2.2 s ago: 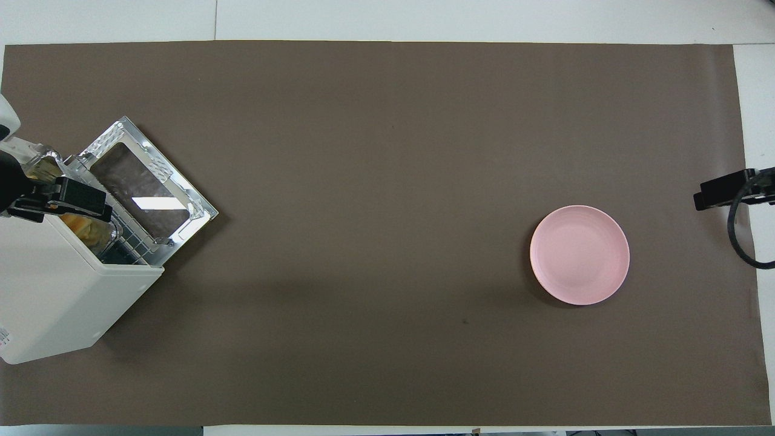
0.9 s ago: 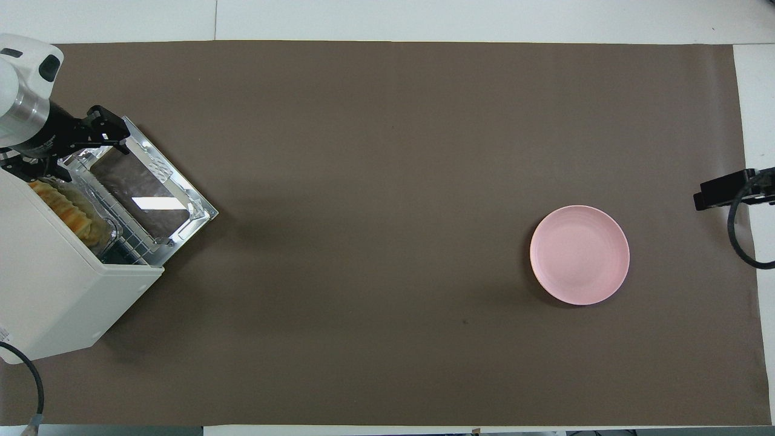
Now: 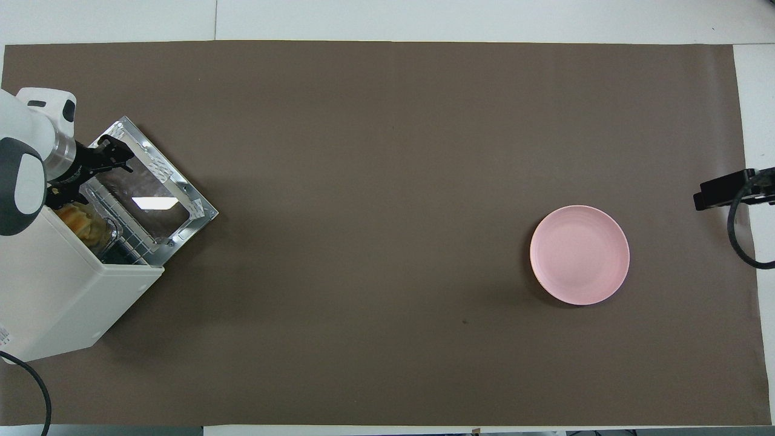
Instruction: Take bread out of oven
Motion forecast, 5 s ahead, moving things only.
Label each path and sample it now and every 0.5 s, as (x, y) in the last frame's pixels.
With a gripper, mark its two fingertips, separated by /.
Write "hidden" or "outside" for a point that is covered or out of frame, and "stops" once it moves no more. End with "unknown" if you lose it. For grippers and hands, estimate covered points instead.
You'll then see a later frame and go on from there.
aluminium foil tray: (69, 212) (76, 211) (85, 206) (169, 187) (283, 180) (324, 198) (327, 203) stops
golden ridged bread: (65, 212) (72, 211) (80, 204) hidden hidden (318, 180) (326, 187) stops
robot's left gripper: (124, 167)/(83, 197) (120, 177)/(94, 196) (109, 190)/(108, 190) (211, 150)/(210, 150) (318, 182)/(318, 182) (356, 209)/(351, 208) (334, 176)/(288, 177) (155, 175)/(94, 186) (105, 224)/(39, 232) (112, 226)/(48, 232) (110, 228)/(46, 234)
robot's right gripper: (770, 196)/(701, 201) (770, 196)/(701, 201) (770, 196)/(701, 201) (770, 196)/(701, 202) (774, 205)/(706, 210) outside/(707, 211) (763, 203)/(694, 207) (563, 201)/(503, 190) (439, 215)/(390, 196) (393, 204)/(352, 187) (386, 211)/(348, 199)

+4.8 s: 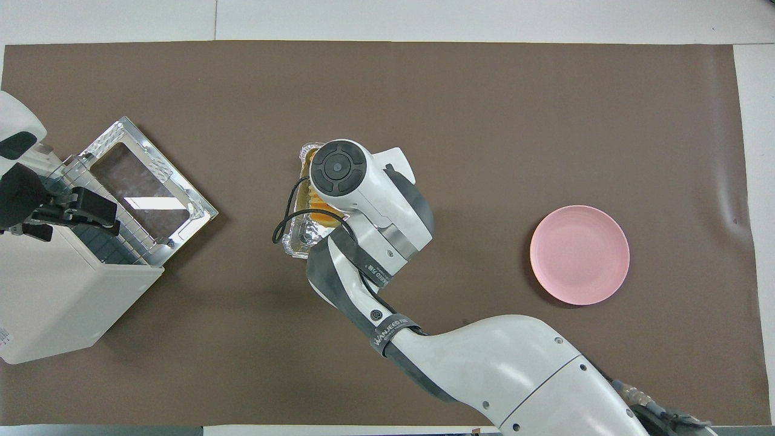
aluminium foil tray: (327, 203) (330, 203) (340, 196) (408, 167) (503, 129) (553, 111) stops
golden ridged bread: (326, 187) (327, 188) (338, 181) (403, 153) (492, 117) (538, 100) (534, 104) (534, 104) (534, 104) (536, 102) (542, 99)
robot's right gripper: (392, 209)/(352, 195) (374, 207)/(356, 202) (375, 194)/(375, 193) (465, 141)/(464, 141) (577, 100)/(576, 101) (577, 100)/(575, 100) (607, 102)/(572, 109) (579, 84)/(534, 98) (561, 91)/(520, 105) (549, 102)/(525, 111) (549, 103)/(541, 106)

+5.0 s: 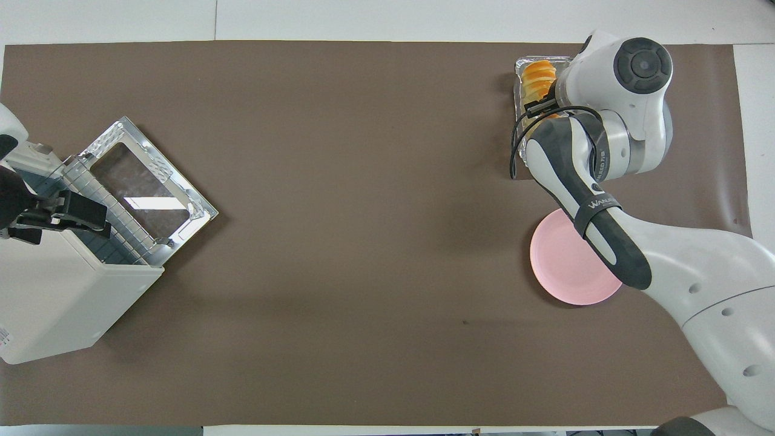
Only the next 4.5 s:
golden ridged bread: (541, 99) (560, 124) (584, 195) (577, 236) (570, 243) (564, 247) stops
robot's right gripper: (549, 103)/(540, 106) (569, 116)/(562, 119) (593, 209)/(586, 210) (575, 242)/(569, 243) (578, 247)/(557, 251) (620, 224)/(574, 231) (709, 192)/(651, 204) outside/(719, 226) (769, 201)/(702, 215) unknown

